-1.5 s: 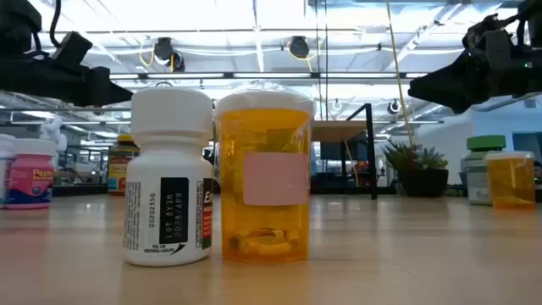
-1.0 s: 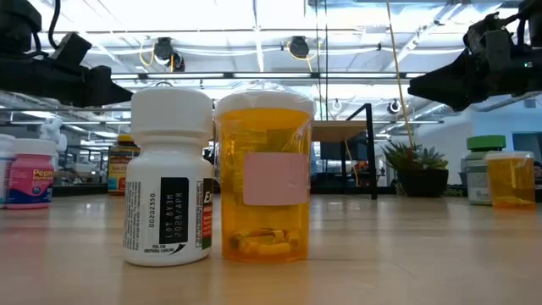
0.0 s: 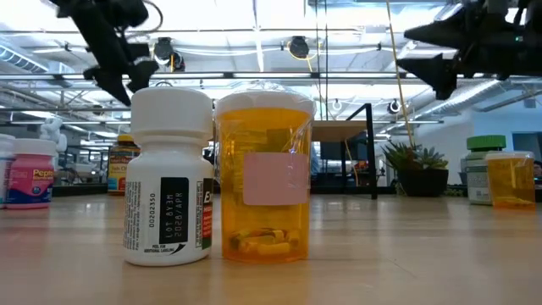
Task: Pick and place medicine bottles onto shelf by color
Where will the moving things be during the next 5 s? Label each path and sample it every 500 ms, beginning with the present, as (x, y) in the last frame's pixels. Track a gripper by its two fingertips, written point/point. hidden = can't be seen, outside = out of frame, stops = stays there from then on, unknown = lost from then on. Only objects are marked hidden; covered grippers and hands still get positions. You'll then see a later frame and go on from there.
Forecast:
brown bottle with yellow cap: (125, 165) (125, 165) (125, 165) (125, 165) (126, 165) (125, 165) (135, 141) (162, 83) (205, 75) (206, 99) (206, 103)
robot's left gripper: (132, 108)/(150, 109) (124, 128)/(145, 130) (123, 134)/(145, 137) (124, 137)/(141, 139) (123, 138)/(140, 141) (126, 144)/(139, 148) (124, 125)/(136, 128) (154, 60)/(166, 60) (201, 56)/(210, 56) (204, 89)/(212, 90) (204, 90)/(216, 90)
robot's right gripper: (401, 43)/(393, 68) (368, 26)/(361, 54) (362, 21)/(354, 51) (362, 23)/(354, 53) (362, 23)/(354, 53) (362, 23)/(354, 53) (362, 24)/(354, 53) (362, 22)/(354, 52) (362, 22)/(354, 52) (362, 27)/(354, 56) (362, 28)/(354, 56)

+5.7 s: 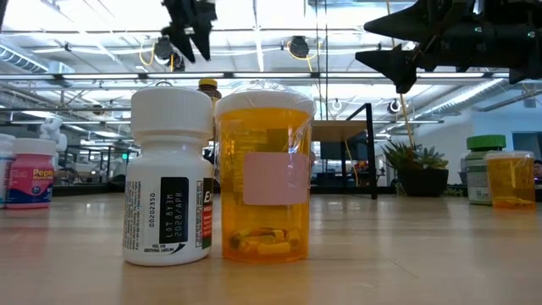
clear bottle with green label: (261, 169) (261, 169) (261, 169) (261, 169) (261, 169) (261, 169) (261, 169) (261, 169) (261, 169) (261, 157) (258, 81)
robot's left gripper: (194, 62)/(208, 60) (165, 34)/(178, 23) (199, 64)/(205, 45) (256, 81)/(260, 67) (267, 110)/(275, 99) (255, 127)/(262, 122) (255, 126)/(259, 123) (253, 112)/(254, 107) (252, 129)/(261, 120) (252, 136)/(259, 131) (264, 28)/(253, 8)
robot's right gripper: (361, 29)/(354, 57) (374, 10)/(356, 41) outside/(362, 24) outside/(361, 28) (382, 0)/(361, 31) outside/(361, 31) (382, 0)/(361, 31) (382, 0)/(361, 32) (382, 0)/(361, 32) (382, 1)/(361, 32) (365, 9)/(345, 39)

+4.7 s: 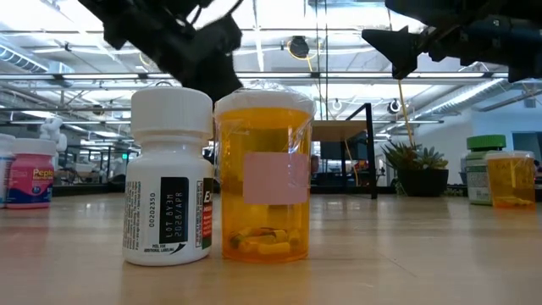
clear bottle with green label: (261, 149) (256, 36) (264, 23) (263, 25) (258, 51) (272, 48) (280, 41) (283, 30) (284, 23) (275, 31) (275, 35)
robot's left gripper: (255, 117)/(259, 109) (264, 9)/outside outside outside (265, 36)/(268, 4) (272, 46)/(286, 17) (272, 44)/(285, 19) (274, 36)/(284, 14) (282, 7)/outside (279, 12)/outside (275, 36)/(278, 12)
robot's right gripper: (382, 4)/(360, 35) (342, 13)/(324, 46) (287, 10)/(264, 61) (269, 31)/(253, 65) (256, 77)/(267, 84) (276, 79)/(295, 77) (275, 78)/(295, 76) (273, 72)/(292, 73) (293, 16)/(276, 60) (293, 22)/(271, 60) (269, 63)/(271, 77)

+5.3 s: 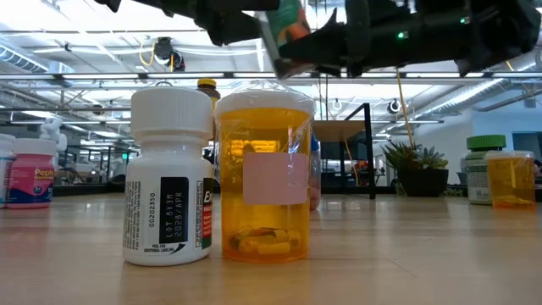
clear bottle with green label: (285, 33) (295, 34) (293, 35) (294, 45) (291, 47) (275, 52) (222, 74) (201, 93) (202, 102) stops
robot's left gripper: (277, 30)/(280, 5) (281, 14)/outside (285, 8)/outside (288, 25)/(294, 9) (288, 29)/(293, 15) (259, 33)/(263, 23) (206, 45)/(213, 40) (200, 82)/(209, 80) (202, 90)/(211, 86) (189, 81)/(203, 75) (128, 80)/(148, 77)
robot's right gripper: (280, 52)/(290, 61) (288, 57)/(300, 62) (288, 60)/(299, 65) (287, 68)/(299, 74) (287, 67)/(298, 74) (290, 49)/(302, 59) (295, 44)/(307, 58) (295, 51)/(307, 64) (295, 57)/(308, 69) (296, 65)/(307, 76) (298, 56)/(300, 75)

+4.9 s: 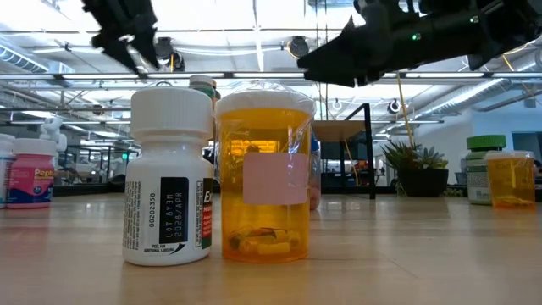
robot's left gripper: (140, 75)/(159, 72) (87, 95)/(100, 85) (73, 112)/(70, 92) (102, 84)/(97, 62) outside outside outside outside outside outside outside
robot's right gripper: (297, 63)/(303, 77) (299, 59)/(300, 78) (299, 53)/(298, 73) (299, 51)/(297, 69) (303, 25)/(297, 59) (320, 3)/(320, 45) (308, 44)/(317, 77) (294, 23)/(304, 58) (295, 10)/(300, 51) outside/(272, 9) outside

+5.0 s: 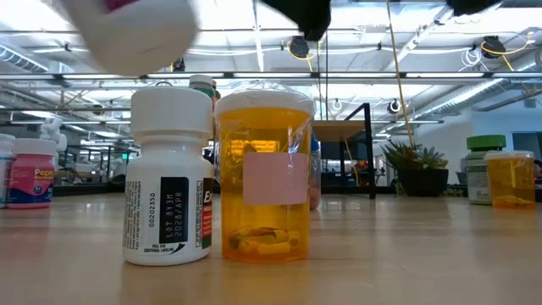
white bottle with purple label: (125, 7) (195, 8) (208, 8) (225, 4) (242, 0) (243, 0) (233, 15) (217, 39) (201, 63) (194, 82) (193, 93)
robot's left gripper: outside outside outside outside outside outside outside outside (203, 31)/(211, 26) (199, 62)/(209, 58) (200, 76)/(211, 73)
robot's right gripper: outside outside/(184, 19) outside/(187, 20) outside outside outside outside outside/(272, 14) outside/(273, 17) stops

